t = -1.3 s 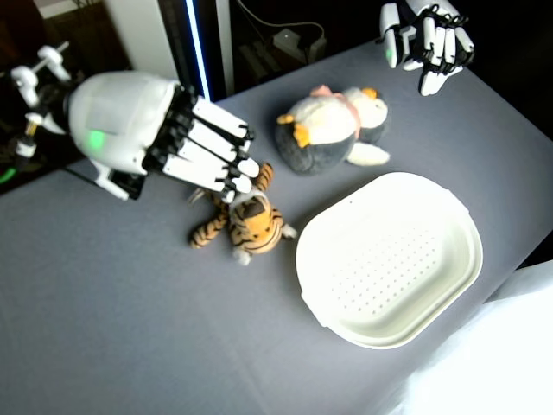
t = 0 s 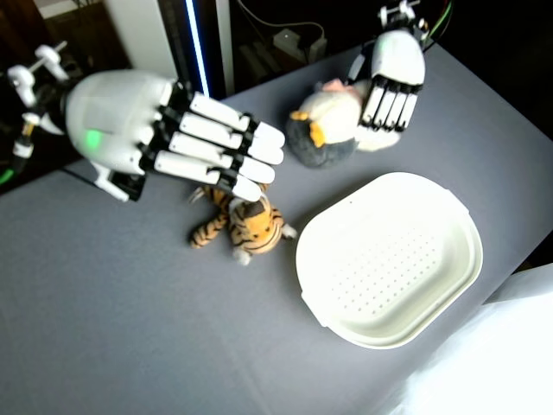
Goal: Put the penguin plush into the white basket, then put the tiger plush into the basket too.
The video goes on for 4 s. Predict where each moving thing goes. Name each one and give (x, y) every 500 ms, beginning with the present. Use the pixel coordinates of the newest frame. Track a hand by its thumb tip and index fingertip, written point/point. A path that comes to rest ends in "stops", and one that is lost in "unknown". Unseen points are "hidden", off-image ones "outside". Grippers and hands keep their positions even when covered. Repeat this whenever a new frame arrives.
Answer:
penguin plush: (340, 121) (429, 135) (431, 182) (434, 190) stops
tiger plush: (232, 197) (232, 197) (232, 197) (232, 197) (233, 199) (253, 189) (334, 216) (372, 241) (359, 245)
left robot hand: (194, 128)/(282, 139) (196, 127)/(283, 138) (195, 127)/(283, 137) (192, 121)/(268, 120) (206, 145)/(261, 155) (232, 150)/(270, 156) (314, 169)/(350, 164) (346, 139)/(380, 122) (320, 64)/(349, 30)
right robot hand: (348, 84)/(365, 125) (417, 86)/(467, 116) (423, 142)/(473, 175) (386, 119)/(465, 132) (371, 103)/(463, 101) (371, 96)/(464, 84) (376, 95)/(466, 79) (381, 80)/(480, 59) (387, 54)/(500, 26)

